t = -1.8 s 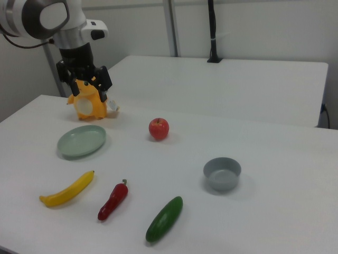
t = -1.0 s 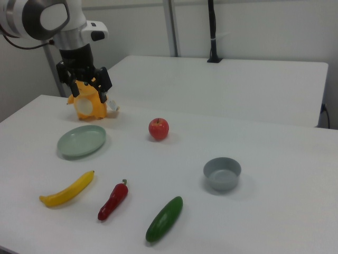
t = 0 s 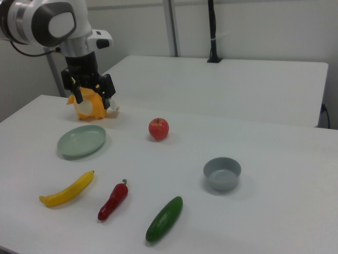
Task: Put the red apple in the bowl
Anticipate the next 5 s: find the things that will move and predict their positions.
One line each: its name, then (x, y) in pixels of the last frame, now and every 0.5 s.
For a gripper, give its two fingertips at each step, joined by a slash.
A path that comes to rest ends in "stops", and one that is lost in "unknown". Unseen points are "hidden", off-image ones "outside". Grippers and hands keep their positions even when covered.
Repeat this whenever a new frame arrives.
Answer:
red apple: (159, 129) (159, 129) (159, 129) (159, 129) (159, 129) (159, 129) (159, 129) (159, 129) (160, 124) (162, 117) (165, 108)
gripper: (107, 108)/(82, 103) (120, 99)/(96, 96) (140, 102)/(118, 99) (154, 106)/(134, 103) (162, 101)/(142, 98) (166, 113)/(147, 109) (167, 120)/(149, 118) (167, 127)/(149, 125) (166, 130)/(150, 129) (167, 130)/(151, 129) (175, 109)/(158, 108)

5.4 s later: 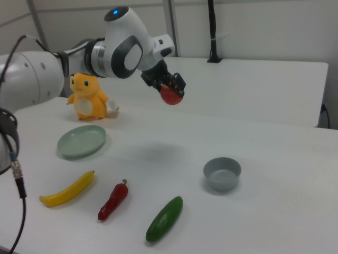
red apple: (172, 93) (191, 114) (211, 134) (220, 153) (222, 162) (221, 166) (221, 169) stops
gripper: (182, 96)/(164, 93) (201, 104)/(179, 103) (228, 133)/(202, 132) (235, 157)/(210, 156) (236, 164)/(213, 161) (235, 171)/(212, 168) (236, 172)/(210, 168) (237, 166)/(211, 162) (224, 134)/(197, 128) (169, 100)/(144, 88) (110, 95)/(91, 82)

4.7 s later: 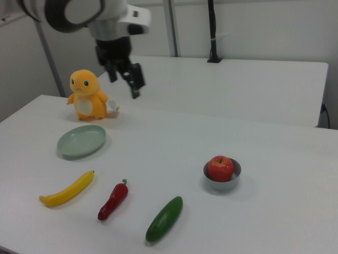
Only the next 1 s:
gripper: (135, 97)/(114, 82) (102, 103)/(83, 93) (110, 107)/(87, 102)

